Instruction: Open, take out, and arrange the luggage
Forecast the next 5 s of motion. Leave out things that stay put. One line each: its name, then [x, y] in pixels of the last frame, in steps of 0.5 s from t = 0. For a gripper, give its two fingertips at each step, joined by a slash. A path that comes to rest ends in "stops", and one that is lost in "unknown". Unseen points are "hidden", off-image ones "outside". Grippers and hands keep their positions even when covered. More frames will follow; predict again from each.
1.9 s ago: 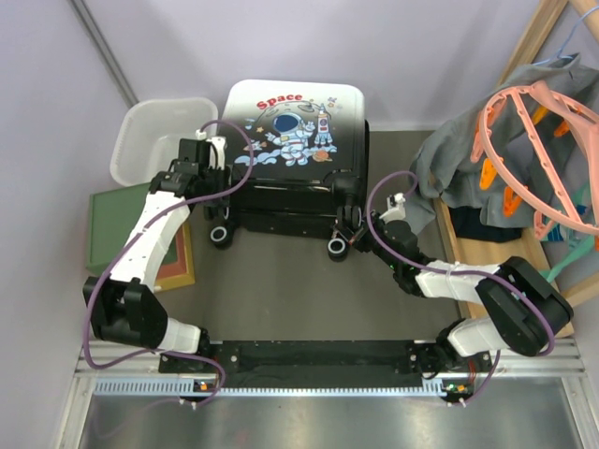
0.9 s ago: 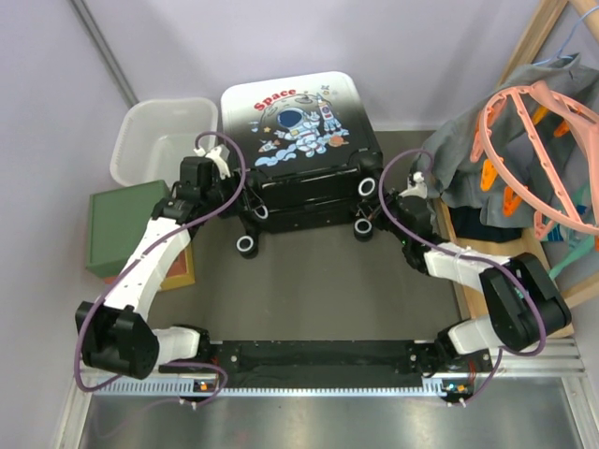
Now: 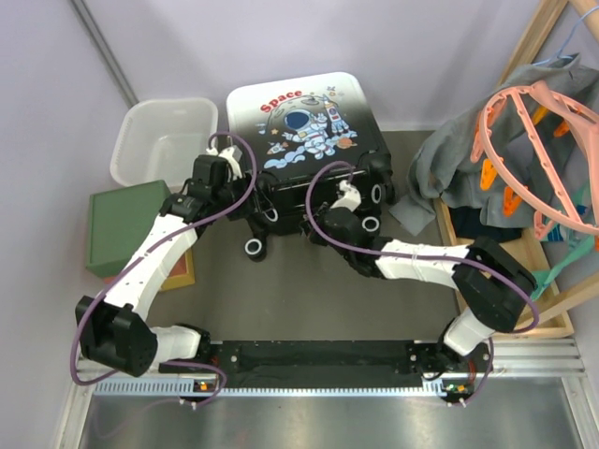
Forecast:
left gripper: [266, 201]/[252, 216] [267, 202]/[253, 217] [269, 202]/[255, 217] [270, 196]/[255, 220] [278, 208]/[260, 228] [284, 208]/[267, 225] [288, 206]/[271, 224] [297, 208]/[282, 226] [306, 213]/[291, 230] [305, 207]/[289, 227] [306, 207]/[289, 225]
right gripper: [302, 222]/[305, 229] [277, 227]/[281, 235] [275, 227]/[279, 234] [280, 226]/[284, 233] [284, 225]/[288, 233] [288, 225]/[292, 233] [293, 224]/[297, 232] [303, 224]/[306, 231] [312, 227]/[314, 235] stops

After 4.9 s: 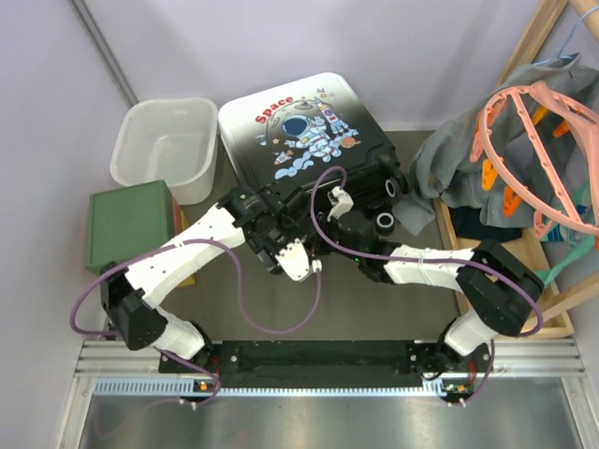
left gripper: [306, 206]/[289, 224] [307, 210]/[290, 227] [313, 214]/[297, 231] [325, 219]/[309, 236] [334, 215]/[318, 235] [340, 213]/[324, 234] [342, 213]/[325, 234] [340, 213]/[324, 235] [335, 213]/[321, 240] [319, 217]/[309, 248] [276, 215]/[266, 241]
right gripper: [310, 229]/[313, 237] [311, 229]/[314, 237] [317, 230]/[320, 237] [328, 233]/[331, 240] [330, 244]/[330, 252] [323, 255]/[320, 262] [303, 262]/[298, 268] [296, 261]/[291, 269] [315, 261]/[309, 278] [335, 258]/[333, 287] [340, 218]/[340, 246]

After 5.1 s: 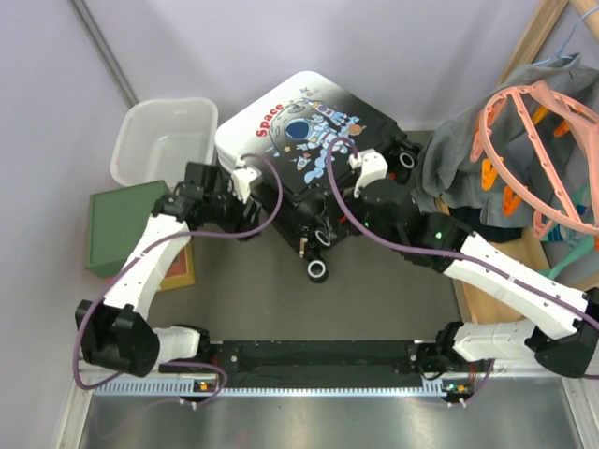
left gripper: [261, 213]/[251, 238] [286, 228]/[278, 249] [296, 235]/[289, 251] [304, 241]/[298, 252] [298, 240]/[293, 249] [277, 234]/[273, 242] [263, 224]/[258, 231] [255, 212]/[251, 220] [242, 194]/[237, 206] [229, 177]/[223, 192] [228, 175]/[222, 190]
right gripper: [340, 203]/[340, 228] [308, 205]/[316, 225] [307, 204]/[316, 225] [305, 204]/[315, 225] [301, 205]/[312, 225] [292, 202]/[304, 222] [288, 201]/[300, 221] [290, 192]/[301, 213] [330, 150]/[333, 176] [369, 108]/[365, 139] [388, 101]/[382, 129]

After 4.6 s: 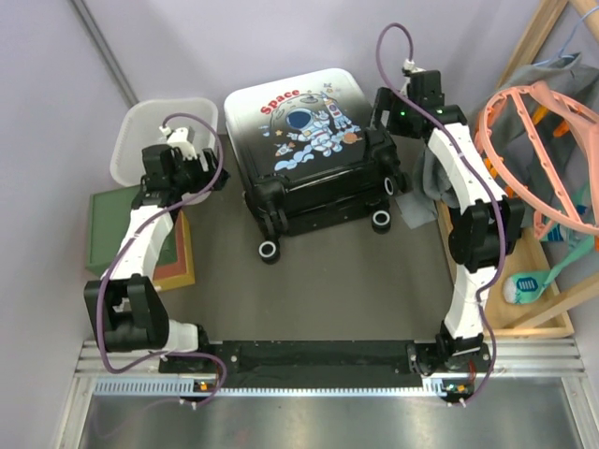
black and white astronaut suitcase: [309, 154] [309, 154] [309, 154] [309, 154] [308, 155] [305, 160] [300, 166] [303, 172] [309, 176] [305, 176] [299, 175]
left gripper: [226, 172]/[219, 188] [229, 176]/[223, 191] [232, 179]/[228, 193] [234, 182]/[230, 195] [236, 183]/[232, 196] [233, 178]/[229, 192] [226, 169]/[222, 183] [231, 162]/[224, 176] [234, 152]/[227, 169] [238, 138]/[231, 163] [238, 155]/[231, 179]
right gripper: [380, 96]/[373, 128] [391, 102]/[385, 129] [402, 108]/[397, 130] [401, 123]/[399, 142] [393, 145]/[394, 163] [383, 169]/[384, 186] [365, 191]/[368, 209] [344, 200]/[353, 220] [340, 210]/[349, 231] [321, 215]/[331, 240] [299, 220]/[311, 244]

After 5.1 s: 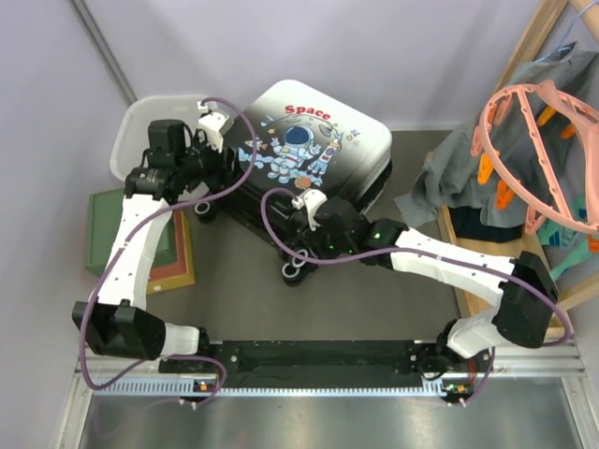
black and white astronaut suitcase: [298, 174] [296, 174] [295, 174] [295, 174] [295, 174] [296, 174] [304, 173] [326, 169] [324, 154] [320, 140] [314, 134]
left gripper: [238, 163]/[230, 186] [244, 191]/[234, 216] [268, 221]/[257, 245] [301, 235]/[287, 258] [319, 236]/[302, 257] [322, 236]/[304, 255] [316, 215]/[299, 234] [303, 159]/[289, 177] [271, 81]/[250, 88] [242, 20]/[217, 19] [229, 24]/[203, 24]
right gripper: [293, 221]/[305, 245] [347, 192]/[346, 211] [374, 178]/[368, 193] [374, 179]/[370, 190] [374, 182]/[369, 193] [375, 188]/[371, 198] [380, 200]/[376, 211] [388, 222]/[384, 235] [377, 226]/[378, 240] [365, 226]/[369, 242] [355, 227]/[359, 243]

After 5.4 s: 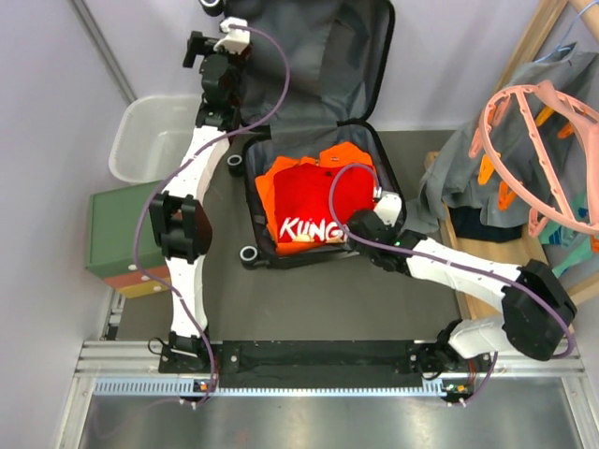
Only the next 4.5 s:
black and white astronaut suitcase: [310, 133] [300, 133] [297, 133] [295, 134] [295, 134] [297, 127] stops
left gripper: [220, 37]/[192, 37] [267, 94]/[230, 86] [278, 151]/[262, 173] [296, 256]/[282, 271] [292, 251]/[279, 264] [284, 241]/[271, 253] [284, 226]/[271, 239] [271, 196]/[259, 213] [250, 152]/[241, 170] [246, 134]/[237, 149]
right gripper: [349, 231]/[354, 247] [334, 225]/[343, 251] [334, 235]/[354, 258] [354, 229]/[375, 250] [356, 229]/[376, 246] [350, 223]/[369, 239] [344, 217]/[363, 236] [339, 213]/[357, 237] [339, 204]/[357, 232] [343, 200]/[359, 229]

